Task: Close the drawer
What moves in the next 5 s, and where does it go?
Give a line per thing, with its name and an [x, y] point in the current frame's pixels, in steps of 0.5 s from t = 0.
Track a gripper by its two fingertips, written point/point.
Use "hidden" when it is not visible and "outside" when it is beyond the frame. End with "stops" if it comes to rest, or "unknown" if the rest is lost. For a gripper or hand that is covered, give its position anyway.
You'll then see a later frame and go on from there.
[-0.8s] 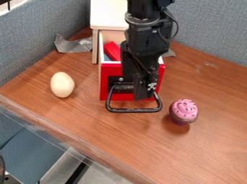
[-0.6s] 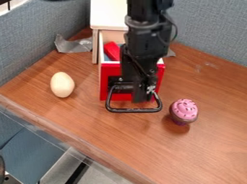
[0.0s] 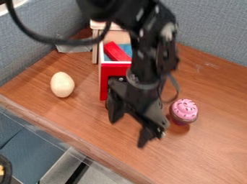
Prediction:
red drawer with black handle: [130, 70] [130, 70] [130, 67] [129, 60] [127, 54] [126, 48] [125, 43] [124, 40] stops
red block: [118, 55] [118, 55] [118, 52] [117, 46] hidden hidden hidden hidden hidden hidden hidden
black robot gripper: [112, 122]/[140, 147] [121, 139]/[147, 153] [125, 130]/[153, 142] [123, 118]/[153, 129] [123, 109]/[152, 117] [124, 99]/[152, 105] [122, 91]/[150, 98] [121, 87]/[148, 93] [122, 84]/[149, 90] [123, 84]/[149, 90] [125, 81]/[153, 89]

